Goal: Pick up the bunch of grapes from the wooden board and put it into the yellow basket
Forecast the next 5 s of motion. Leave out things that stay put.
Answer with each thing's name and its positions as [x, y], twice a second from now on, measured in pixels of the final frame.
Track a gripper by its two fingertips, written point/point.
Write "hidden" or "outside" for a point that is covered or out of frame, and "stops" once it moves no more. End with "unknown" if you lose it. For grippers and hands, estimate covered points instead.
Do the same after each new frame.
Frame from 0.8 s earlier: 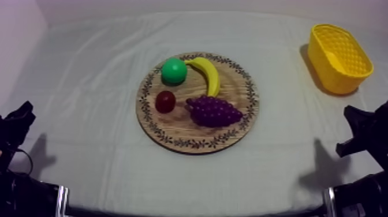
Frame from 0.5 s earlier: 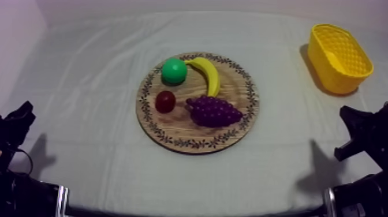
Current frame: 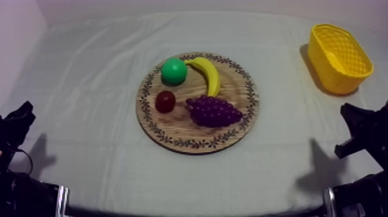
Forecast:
purple grape bunch: [214, 111] [214, 111] [214, 111] [214, 111] [214, 111] [214, 111] [214, 111] [212, 113] [217, 110] [224, 106] [259, 52]
robot's right gripper: [349, 112]/[351, 111] [356, 85]/[357, 85] [337, 42]/[338, 41] [285, 37]/[286, 34] [267, 60]/[275, 31] [257, 86]/[265, 53] [238, 109]/[245, 77] [227, 124]/[232, 93] [222, 127]/[227, 98] [237, 114]/[241, 92] [271, 67]/[280, 48]

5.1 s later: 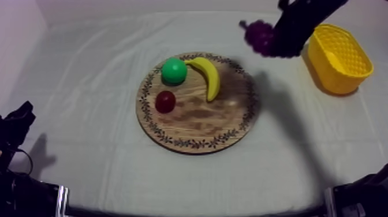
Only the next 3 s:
purple grape bunch: [268, 39] [335, 7] [355, 36] [329, 55] [329, 62] stops
robot's right gripper: [281, 54]/[292, 36] [338, 20]/[355, 15] [356, 42]/[375, 40] [354, 34]/[378, 32] [370, 19]/[387, 19] [372, 38]/[375, 37] [363, 94]/[363, 94]

